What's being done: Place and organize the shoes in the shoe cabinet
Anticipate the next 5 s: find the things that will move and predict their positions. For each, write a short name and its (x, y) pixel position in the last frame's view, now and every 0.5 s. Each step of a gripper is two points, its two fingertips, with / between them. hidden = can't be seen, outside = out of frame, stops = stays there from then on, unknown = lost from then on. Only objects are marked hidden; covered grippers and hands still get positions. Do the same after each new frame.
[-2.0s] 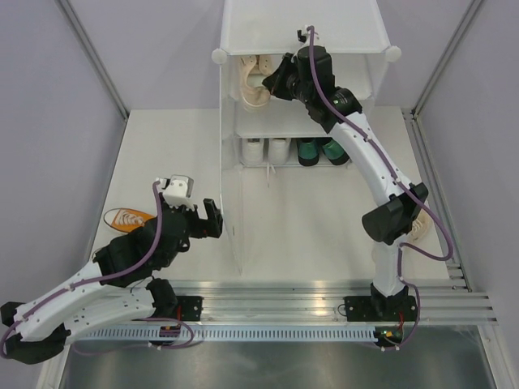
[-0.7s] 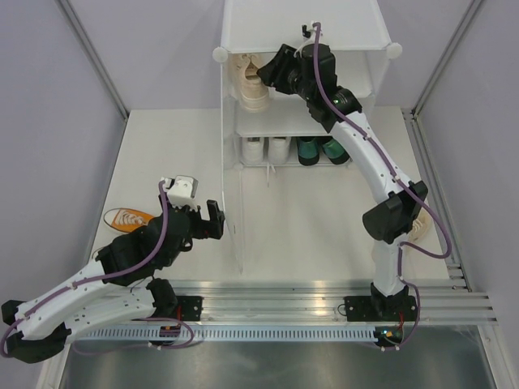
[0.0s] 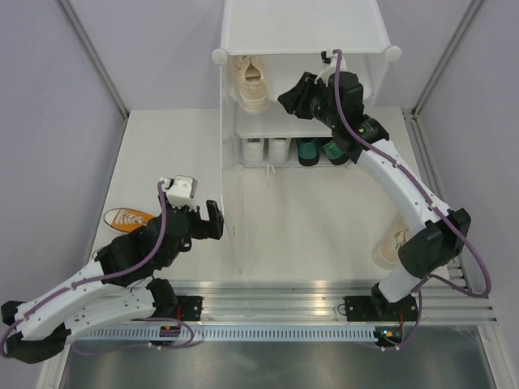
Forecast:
beige sneaker: (403, 236) (403, 236) (403, 236) (403, 236) (403, 236) (403, 236) (407, 239) (395, 239) (352, 231) (311, 224) (308, 224)
robot's right gripper: (281, 97)/(288, 98) (258, 118)/(262, 117) (243, 108)/(248, 107) (244, 110)/(254, 109) (308, 142)/(325, 142) (367, 215)/(393, 232) (375, 231)/(395, 251) (367, 231)/(367, 231) (302, 232)/(303, 232) (303, 224)/(322, 223) (310, 242)/(324, 244)

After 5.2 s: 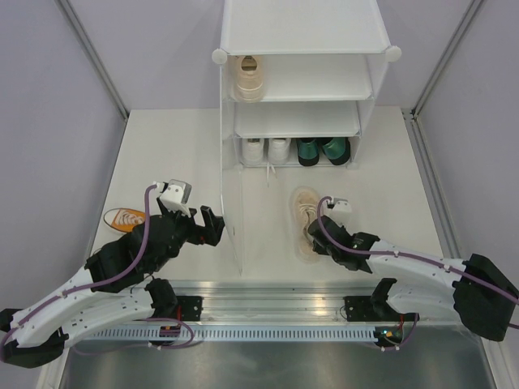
beige sneaker: (307, 224) (290, 216) (291, 165) (289, 136) (286, 107) (284, 79) stops
robot's right gripper: (315, 242)/(320, 242) (309, 227)/(309, 227) (314, 180)/(314, 180) (320, 125)/(320, 125) (310, 98)/(310, 98) (303, 88)/(304, 89) (300, 71)/(311, 76) (295, 75)/(307, 79) (289, 71)/(300, 75) (287, 71)/(300, 75) (307, 107)/(312, 108)

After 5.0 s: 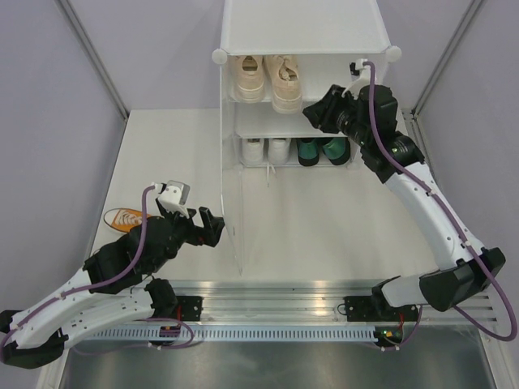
orange sneaker: (140, 224) (140, 224) (140, 224) (140, 224) (140, 224) (140, 224) (140, 224) (140, 224) (140, 223) (141, 222) (154, 220)
orange sneaker: hidden hidden hidden hidden (133, 254) (133, 254) (133, 254) (133, 254) (133, 254) (134, 252) (145, 247)
robot's left gripper: (197, 210)/(225, 218) (197, 210)/(225, 217) (195, 209)/(224, 216) (191, 207)/(220, 211) (173, 214)/(202, 204) (160, 241)/(177, 217) (152, 249)/(162, 223) (153, 252)/(160, 227) (158, 251)/(164, 231) (161, 240)/(161, 240) (171, 237)/(171, 237)
robot's right gripper: (306, 110)/(311, 111) (287, 115)/(292, 116) (280, 106)/(285, 107) (287, 122)/(299, 122) (298, 157)/(311, 155) (295, 161)/(308, 160) (295, 173)/(307, 172) (296, 174)/(307, 174) (297, 173)/(309, 173) (299, 172)/(310, 172) (302, 173)/(314, 173)

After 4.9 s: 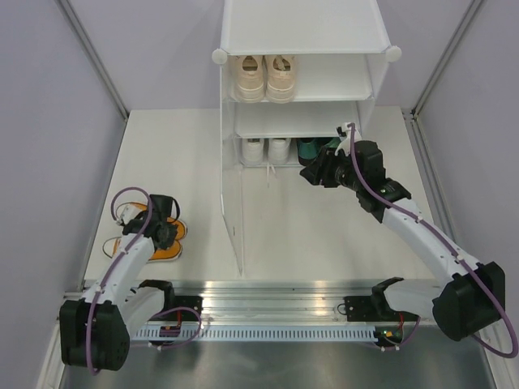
orange sneaker: (151, 221) (177, 207) (230, 219) (286, 233) (343, 254) (378, 274) (377, 276) (375, 278) (358, 292) stops
orange sneaker: (143, 249) (166, 231) (215, 238) (268, 247) (322, 259) (349, 273) (331, 286) (327, 289) stops
translucent cabinet door: (232, 172) (232, 172) (250, 170) (274, 158) (295, 142) (300, 135) (300, 135) (300, 135) (300, 135) (298, 139) (274, 154)
robot's left gripper: (170, 238)/(170, 238) (185, 225)/(185, 225) (213, 214)/(213, 214) (276, 250)/(276, 250) (333, 266)/(333, 266) (369, 278)/(369, 278) (414, 233)/(414, 233) (370, 231)/(387, 257) (358, 237)/(375, 269) (326, 230)/(343, 263) (243, 192)/(275, 208)
robot's right gripper: (302, 172)/(313, 172) (311, 181)/(323, 181) (329, 185)/(342, 184) (346, 179)/(362, 181) (380, 123)/(407, 133) (432, 97)/(467, 117) (450, 92)/(486, 115) (421, 106)/(453, 123) (416, 109)/(435, 120) (367, 139)/(380, 143) (325, 192)/(335, 189)

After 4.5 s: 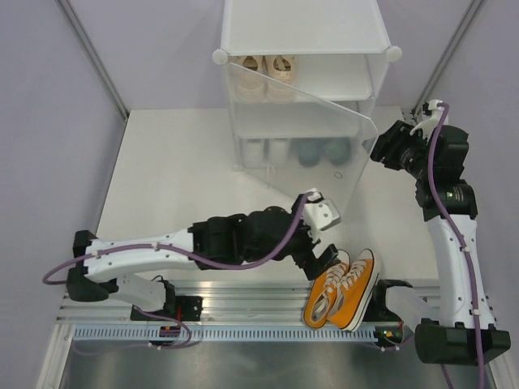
orange sneaker: (327, 289) (327, 289) (327, 289) (327, 289) (327, 289) (327, 289) (327, 289) (311, 265) (298, 224) stops
translucent cabinet door: (298, 139) (272, 155) (246, 170) (239, 173) stops
robot's left gripper: (321, 226)/(339, 259) (239, 194)/(272, 208) (194, 206)/(228, 205) (171, 207)/(204, 201) (176, 205)/(208, 202) (170, 205)/(203, 202) stops
robot's right gripper: (364, 142)/(377, 146) (323, 193)/(332, 191) (262, 224)/(272, 216) (265, 213)/(278, 207) (316, 244)/(336, 245) (316, 272)/(335, 274) (321, 283)/(335, 284) (311, 255)/(311, 255) (298, 217)/(298, 217) (285, 216)/(306, 211) (294, 239)/(312, 236)

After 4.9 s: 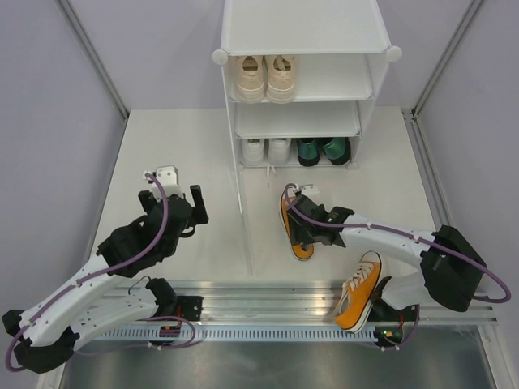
orange sneaker: (298, 224) (298, 222) (298, 219) (306, 209) (325, 144) (331, 111) (328, 93) (321, 83) (317, 79) stops
robot's right gripper: (294, 237)/(313, 234) (301, 235)/(303, 235) (304, 223)/(304, 223) (314, 211)/(314, 211) (339, 150)/(339, 150) (346, 106)/(346, 106) (342, 89)/(342, 89) (334, 79)/(334, 79) (330, 71)/(335, 75) (338, 69)/(349, 78) (346, 108)/(350, 109)

